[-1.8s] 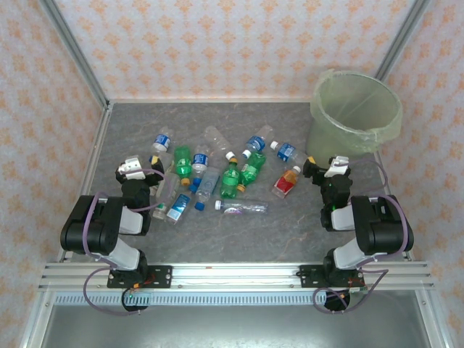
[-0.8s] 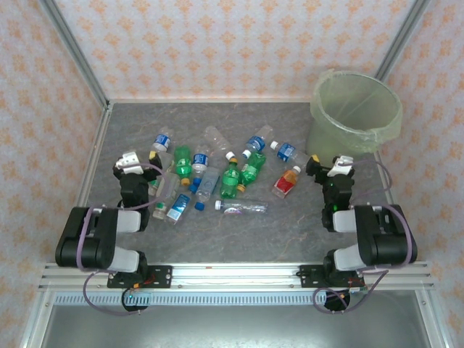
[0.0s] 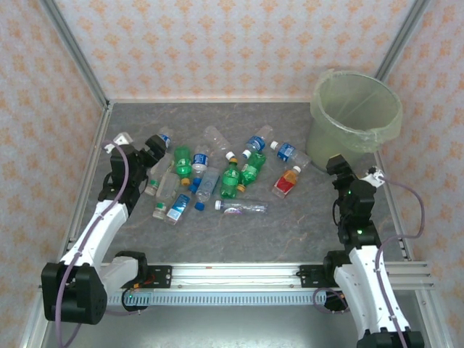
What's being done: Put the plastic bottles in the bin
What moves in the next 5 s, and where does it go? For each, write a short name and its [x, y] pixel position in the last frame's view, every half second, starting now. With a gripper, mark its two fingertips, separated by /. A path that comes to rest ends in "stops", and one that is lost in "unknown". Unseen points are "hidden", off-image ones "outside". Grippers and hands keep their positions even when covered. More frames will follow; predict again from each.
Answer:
clear bottle with purple label: [241, 207] [241, 207] [241, 207] [241, 207] [240, 211] [238, 208] [262, 171] [304, 116] [349, 97] [361, 104] [356, 107]
robot's left gripper: [140, 155]/[158, 139] [166, 170]/[184, 158] [152, 173]/[173, 162] [150, 173]/[171, 161] [151, 172]/[172, 160] [149, 172]/[171, 160] [154, 162]/[174, 151] [167, 148]/[185, 141] [172, 146]/[187, 139] stops
robot's right gripper: [338, 157]/[353, 175] [275, 161]/[297, 169] [228, 200]/[252, 187] [229, 214]/[244, 196] [230, 219]/[240, 205] [230, 213]/[236, 204] [235, 176]/[245, 170] [296, 107]/[308, 110] [359, 79]/[368, 90] [369, 84]/[376, 96] [363, 82]/[377, 103]

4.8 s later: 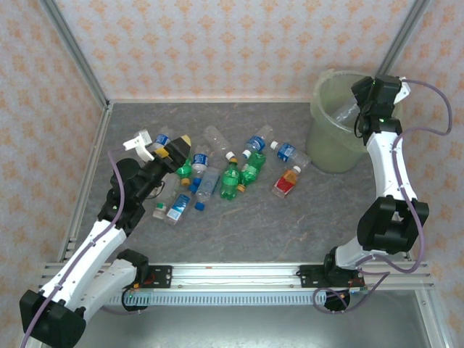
green bottle with yellow cap: [251, 170] [251, 170] [251, 170] [251, 170] [251, 170] [251, 170] [254, 172] [255, 172] [273, 134] [291, 96] [353, 87]
robot's left gripper: [173, 144]/[187, 137] [174, 149]/[190, 140] [169, 159]/[187, 146] [174, 169]/[193, 157] [186, 166]/[205, 158] [187, 166]/[205, 159] [186, 165]/[205, 159] [186, 165]/[205, 158] [187, 162]/[206, 155] [199, 147]/[218, 143] [208, 144]/[227, 141]
robot's right gripper: [364, 85]/[375, 102] [363, 79]/[380, 101] [316, 77]/[341, 91] [255, 125]/[281, 132] [248, 154]/[267, 162] [246, 164]/[262, 172] [247, 166]/[262, 173] [251, 165]/[262, 171] [257, 140]/[269, 146] [290, 87]/[304, 95] [361, 78]/[374, 90]

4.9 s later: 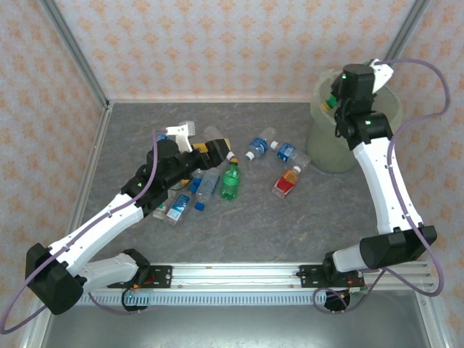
green bottle with yellow cap: [349, 86] [372, 94] [368, 102] hidden hidden hidden hidden hidden hidden hidden hidden
green bottle with yellow cap: [231, 180] [231, 180] [231, 180] [231, 180] [231, 180] [231, 180] [231, 180] [231, 180] [234, 179] [236, 178] [244, 162]
robot's left gripper: [208, 144]/[227, 141] [208, 144]/[227, 141] [207, 143]/[226, 140] [206, 143]/[226, 140] [204, 142]/[224, 139] [195, 148]/[217, 142] [178, 160]/[200, 152] stops
robot's right gripper: [348, 77]/[361, 88] [379, 80]/[391, 93] [374, 88]/[390, 104] [361, 88]/[385, 109] [327, 90]/[354, 105] [281, 102]/[310, 111] [236, 139]/[264, 141] [227, 168]/[246, 171] [227, 181]/[244, 184] [229, 182]/[239, 184] [232, 170]/[244, 172]

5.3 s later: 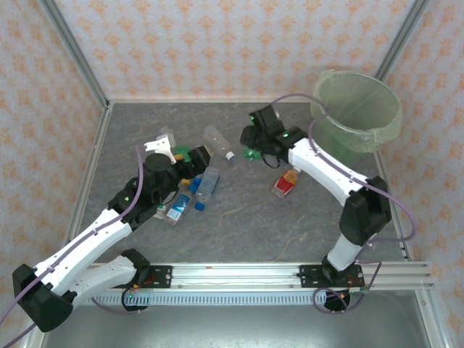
green bottle with yellow cap: [257, 138] [313, 98] [353, 94] [358, 104] hidden hidden hidden hidden hidden hidden hidden
robot's left gripper: [182, 155]/[204, 148] [199, 143]/[219, 140] [204, 144]/[224, 141] [204, 143]/[224, 142] [204, 143]/[224, 141] [192, 144]/[214, 138] [189, 155]/[212, 149] [205, 163]/[228, 161] [210, 163]/[232, 160] [212, 162]/[234, 162] [218, 156]/[240, 155]
robot's right gripper: [246, 138]/[258, 141] [303, 92]/[314, 99] [356, 87]/[366, 97] [353, 96]/[366, 107] [344, 92]/[367, 110] [332, 89]/[356, 106] [286, 117]/[311, 129] [280, 159]/[301, 176] [275, 175]/[294, 190] [278, 178]/[292, 189] [278, 178]/[289, 187]

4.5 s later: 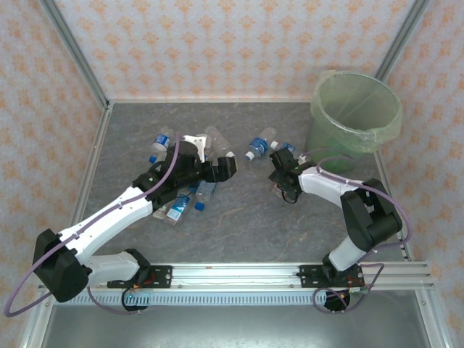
bottle with red and orange label: [285, 181] [283, 175] [283, 164] [299, 116] [350, 94] hidden hidden hidden hidden hidden hidden
robot's left gripper: [211, 162]/[234, 162] [217, 156]/[240, 156] [220, 145]/[242, 143] [225, 120]/[248, 115] [228, 119]/[251, 115] [222, 128]/[244, 125] [218, 131]/[241, 127] [208, 134]/[232, 128] [179, 168]/[203, 160] [170, 200]/[190, 192] [171, 208]/[192, 202]
robot's right gripper: [278, 178]/[292, 189] [278, 178]/[289, 187] [273, 166]/[285, 173] [293, 115]/[306, 122] [348, 90]/[361, 100] [349, 97]/[361, 106] [336, 94]/[356, 107] [335, 89]/[360, 104] [312, 92]/[336, 104] [279, 113]/[303, 118] [260, 131]/[284, 132]

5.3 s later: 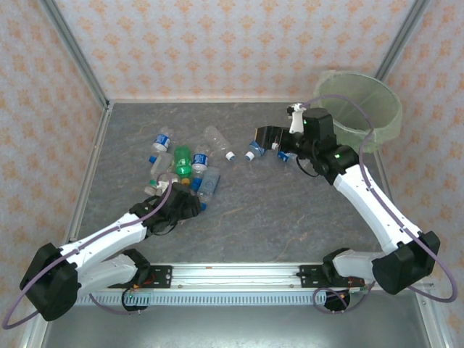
clear bottle with light blue label: [181, 207] [186, 206] hidden [186, 203] [186, 195] [207, 179] [228, 162] [239, 155] [242, 153] [262, 134] [314, 94]
robot's left gripper: [176, 209]/[196, 204] [179, 207]/[200, 203] [175, 215]/[195, 211] [181, 216]/[197, 214] [185, 207]/[197, 205] [199, 170]/[212, 169] [227, 165]/[241, 169] [230, 165]/[243, 169] [230, 163]/[246, 169] [216, 154]/[244, 159] [210, 152]/[237, 154]
robot's right gripper: [258, 133]/[281, 135] [258, 134]/[281, 136] [258, 135]/[281, 137] [258, 136]/[281, 138] [257, 135]/[279, 137] [251, 132]/[270, 136] [248, 131]/[258, 133] [244, 132]/[250, 134] [244, 132]/[248, 133] [268, 114]/[272, 116] [350, 71]/[354, 77]

